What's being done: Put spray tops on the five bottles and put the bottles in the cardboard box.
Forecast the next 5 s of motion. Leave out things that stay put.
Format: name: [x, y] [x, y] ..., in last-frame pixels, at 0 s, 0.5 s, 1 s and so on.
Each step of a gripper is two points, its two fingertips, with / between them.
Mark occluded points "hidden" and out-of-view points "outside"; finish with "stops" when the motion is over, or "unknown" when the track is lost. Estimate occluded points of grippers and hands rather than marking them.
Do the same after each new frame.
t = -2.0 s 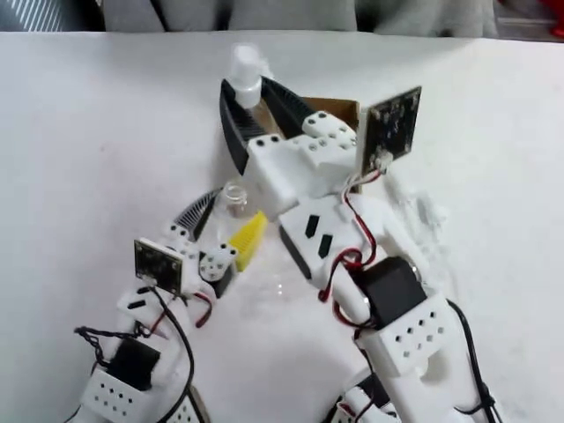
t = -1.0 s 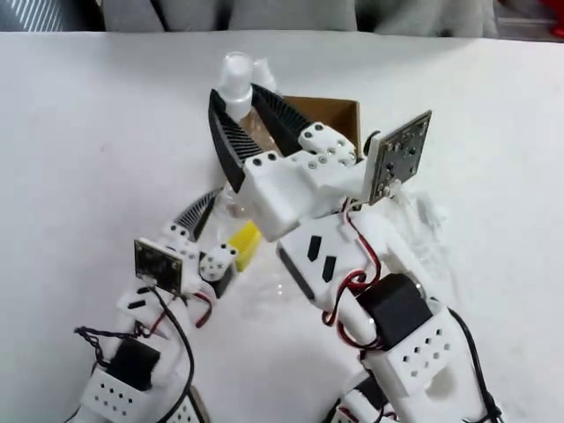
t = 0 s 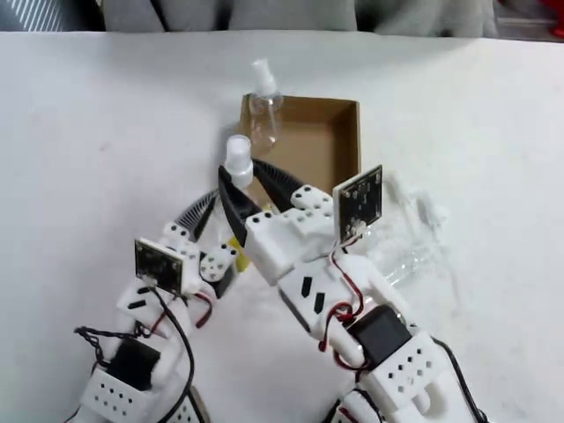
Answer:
white spray top: [239, 161] [231, 174] [230, 175] [229, 178] [225, 179] [203, 171] [186, 143] [209, 97] [236, 83] [250, 92] [264, 101]
clear plastic bottle: [230, 218] [230, 218] [230, 218] [229, 218] [225, 216] [209, 203] [195, 172] [211, 135] [233, 127] [246, 133] [260, 140]
left gripper: [221, 189]/[267, 206] [220, 189]/[265, 208] [219, 189]/[264, 209] [218, 189]/[266, 206] [212, 186]/[263, 201] [190, 174]/[246, 183] [171, 144]/[234, 149] [195, 104]/[255, 111] [223, 94]/[275, 103] [236, 103]/[284, 110] [248, 111]/[292, 118]
right gripper: [221, 166]/[252, 159] [213, 177]/[244, 168] [211, 178]/[242, 168] [216, 177]/[247, 163] [232, 181]/[259, 167] [288, 208]/[303, 202] [326, 220]/[335, 219] [367, 228]/[374, 230] [388, 233]/[395, 235] stops

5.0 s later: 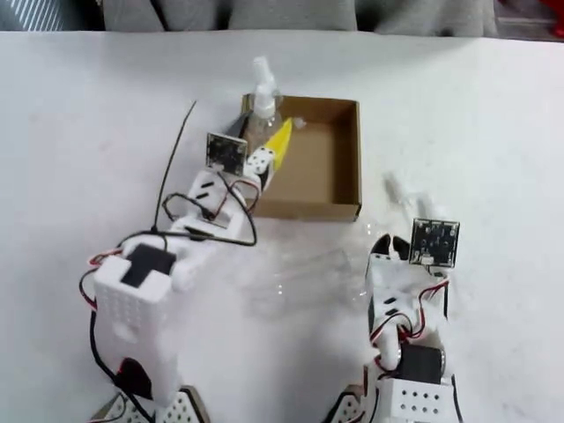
white spray top: [264, 101] [264, 104] [265, 114] stops
left gripper: [248, 111]/[292, 118] [248, 114]/[290, 121] [250, 120]/[299, 132] [249, 122]/[301, 136] [244, 117]/[298, 133] [204, 151]/[253, 162] [156, 195]/[198, 198] [108, 238]/[142, 235] [99, 255]/[128, 251] [99, 263]/[124, 260] [99, 263]/[124, 260]
right gripper: [388, 234]/[395, 235] [388, 234]/[395, 235] [388, 234]/[395, 235] [387, 235]/[394, 237] [387, 235]/[394, 237] [382, 242]/[390, 241] [377, 250]/[386, 246] [371, 258]/[382, 250] [336, 279]/[345, 257] [299, 302]/[305, 262] [288, 312]/[287, 260]

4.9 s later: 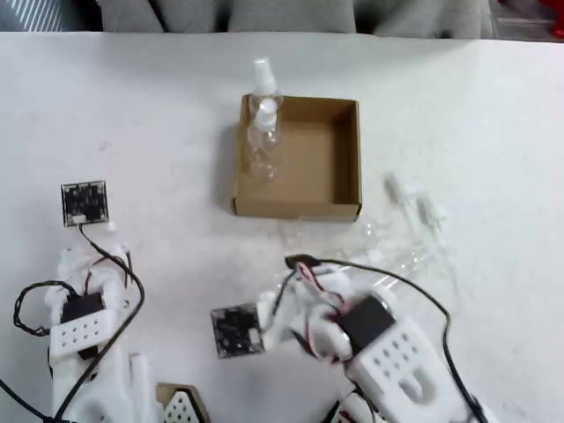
clear plastic bottle: [300, 279] hidden hidden [279, 275] [264, 270] [250, 264] stops
left gripper: [99, 263]/[124, 260] [99, 263]/[124, 260] [99, 263]/[124, 260] [99, 263]/[124, 260] [98, 263]/[124, 260] [98, 263]/[123, 260] [98, 263]/[123, 260] [100, 263]/[126, 260] [108, 252]/[135, 249] [149, 234]/[172, 235] [213, 236]/[233, 241]
right gripper: [286, 313]/[286, 260] [294, 307]/[290, 261] [295, 302]/[287, 260] [265, 284]/[282, 254] [243, 271]/[282, 257] [237, 271]/[281, 263] [233, 275]/[278, 261] [323, 260]/[369, 253] [429, 259]/[475, 259] [490, 281]/[531, 284] [509, 284]/[545, 287]

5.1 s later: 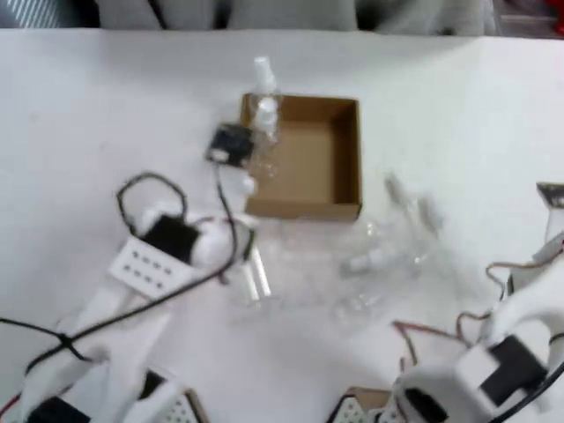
clear plastic bottle: [252, 263] [252, 263] [252, 263] [252, 263] [252, 263] [252, 263] [250, 263] [242, 263] [208, 282] [189, 292] [185, 292]
left gripper: [226, 237]/[246, 243] [229, 244]/[249, 250] [231, 243]/[252, 246] [230, 244]/[267, 246] [227, 245]/[280, 246] [219, 244]/[269, 244] [224, 257]/[267, 258] [220, 259]/[268, 259] [190, 276]/[236, 285] [173, 284]/[223, 297] [169, 276]/[222, 286]
right gripper: [511, 284]/[546, 286] [502, 270]/[534, 277] [497, 268]/[529, 275] [497, 268]/[528, 275] [497, 267]/[528, 274] [493, 262]/[525, 269] [485, 257]/[517, 262] [482, 256]/[514, 261] [479, 257]/[510, 262] stops

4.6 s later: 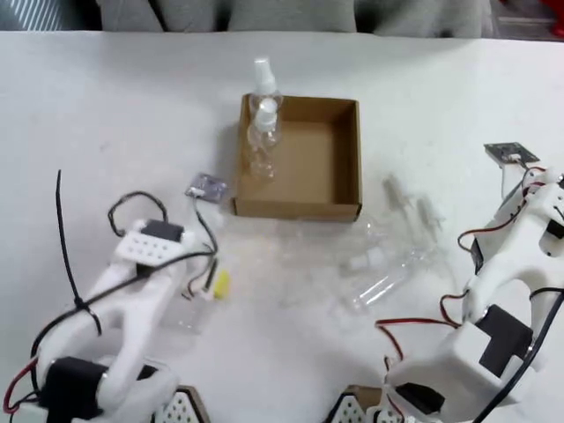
clear plastic bottle: [187, 293] [184, 292] [182, 292] [182, 292] [182, 292] [181, 291] [180, 290] [180, 290] [180, 290] [176, 288] [175, 288]
left gripper: [172, 284]/[223, 297] [168, 273]/[222, 283] [165, 265]/[222, 272] [167, 270]/[224, 279] [168, 269]/[225, 276] [167, 268]/[219, 274] [166, 267]/[215, 273] stops
right gripper: [477, 256]/[509, 262] [476, 256]/[508, 262] [476, 256]/[508, 262] [474, 257]/[506, 262] [466, 257]/[498, 259] [461, 239]/[493, 239] [451, 226]/[483, 224] [434, 222]/[466, 216] [423, 224]/[452, 217] [420, 218]/[448, 211] [425, 216]/[442, 211]

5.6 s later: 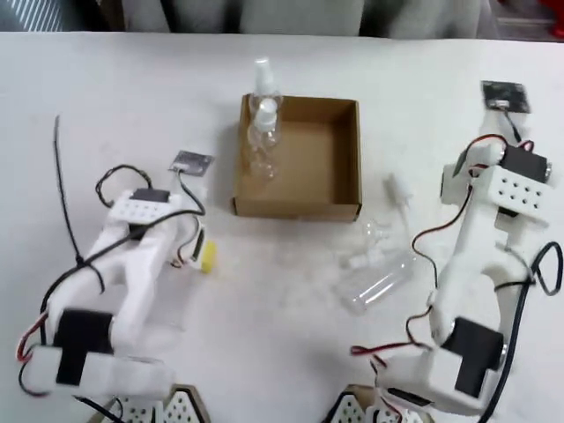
clear plastic bottle: [174, 286] [196, 267] [218, 247] [236, 231] stops
white spray top: hidden hidden hidden [402, 50] [301, 62] [251, 86] [249, 108] [250, 112] [243, 130] [241, 152] [244, 169]
left gripper: [162, 263]/[208, 272] [189, 239]/[234, 252] [215, 214]/[261, 231] [235, 196]/[281, 216] [230, 200]/[276, 219] [234, 201]/[273, 225] [234, 197]/[273, 223] [234, 197]/[272, 223] [231, 198]/[270, 225] stops
right gripper: [456, 193]/[476, 196] [433, 138]/[462, 145] [411, 83]/[448, 94] [373, 42]/[417, 54] [274, 60]/[317, 59] [225, 87]/[266, 79] [223, 109]/[263, 99] [225, 112]/[266, 103] [221, 131]/[258, 122] [221, 155]/[254, 145] [226, 173]/[256, 163]

